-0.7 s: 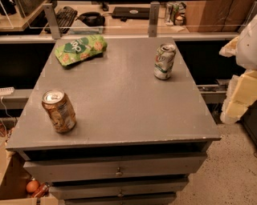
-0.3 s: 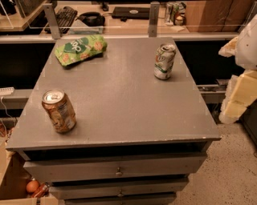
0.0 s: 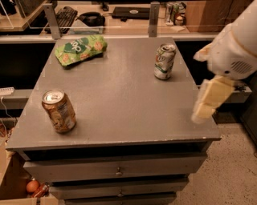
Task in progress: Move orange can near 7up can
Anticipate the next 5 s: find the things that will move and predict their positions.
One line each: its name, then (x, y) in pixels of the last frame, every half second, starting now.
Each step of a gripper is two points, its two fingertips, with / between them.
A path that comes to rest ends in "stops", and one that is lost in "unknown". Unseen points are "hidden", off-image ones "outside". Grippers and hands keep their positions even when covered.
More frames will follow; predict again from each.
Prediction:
orange can: (59, 111) (59, 111) (59, 111) (59, 111) (59, 111) (58, 111) (65, 101) (73, 87) (86, 79) (106, 73) (139, 69)
robot gripper: (196, 121)/(194, 58) (142, 121)/(142, 63) (106, 124)/(107, 69) (78, 128)/(79, 77) (49, 133)/(52, 84) (45, 124)/(49, 90) (52, 109)/(58, 80) (60, 95)/(67, 67) (73, 87)/(80, 58) (93, 80)/(101, 52) (126, 76)/(136, 48)

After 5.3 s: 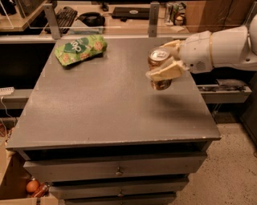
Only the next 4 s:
orange can: (160, 68) (169, 68) (179, 67) (180, 68) (182, 68) (186, 74) (183, 74) stops
robot gripper: (147, 75)/(159, 48) (157, 73)/(168, 48) (166, 72)/(178, 48) (168, 72)/(180, 50) (169, 72)/(182, 50) (168, 87)/(188, 45) (167, 91)/(187, 47) (172, 88)/(191, 41) (192, 75)/(210, 19)

